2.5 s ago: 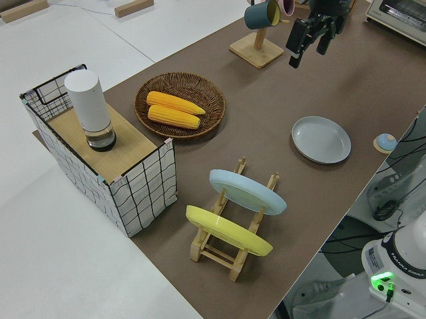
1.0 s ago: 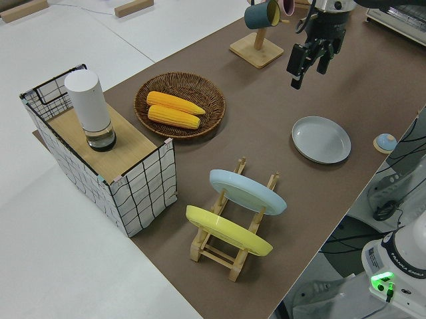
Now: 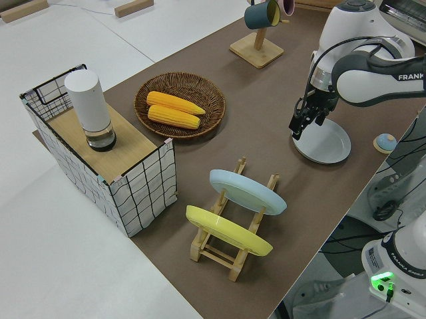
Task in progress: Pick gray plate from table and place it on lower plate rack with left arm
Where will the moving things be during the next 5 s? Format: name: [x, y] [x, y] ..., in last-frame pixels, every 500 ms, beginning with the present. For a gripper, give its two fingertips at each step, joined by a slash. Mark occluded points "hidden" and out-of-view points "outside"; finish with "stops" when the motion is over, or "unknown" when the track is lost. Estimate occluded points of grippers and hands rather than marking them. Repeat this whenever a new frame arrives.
gray plate: [322, 140] [322, 140] [322, 139] [322, 138] [322, 138] [323, 138] [329, 132] [338, 119] [337, 105] [330, 99] [321, 95]
black robot gripper: [296, 138]/[319, 124] [294, 149]/[317, 136] [295, 152]/[312, 143] [298, 152]/[307, 147] [300, 152]/[305, 148] [302, 150]/[305, 147] [311, 140]/[314, 136] [323, 120]/[326, 116] [324, 106]/[326, 101] [323, 97]/[325, 92] [322, 89]/[322, 85]

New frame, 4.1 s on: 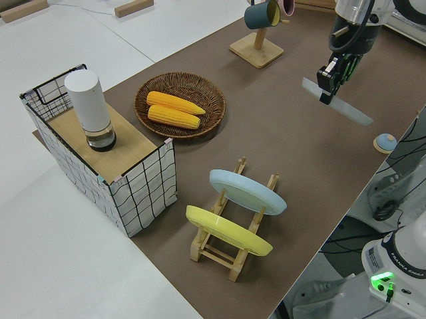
gray plate: [337, 102] [328, 98] [318, 94] [309, 95] [300, 116] [292, 134] [285, 141] [277, 148] [270, 155] [264, 160] [263, 161]
black robot gripper: [324, 102]/[326, 98] [323, 95]/[324, 90] [322, 87]/[322, 83] [320, 85]/[319, 81] [315, 105]/[315, 101] [310, 123]/[309, 118] [303, 130]/[302, 126] [296, 137]/[295, 133] [289, 143]/[288, 139] [286, 146]/[283, 142] [293, 141]/[283, 139]

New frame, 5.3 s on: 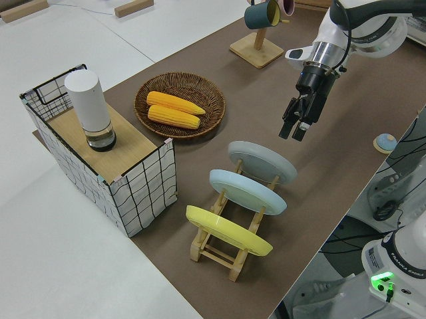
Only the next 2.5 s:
black robot gripper: [297, 139]/[283, 137] [302, 114]/[289, 107] [305, 88]/[306, 80] [308, 63]/[323, 52] [311, 44]/[336, 32] [311, 43]/[337, 32]

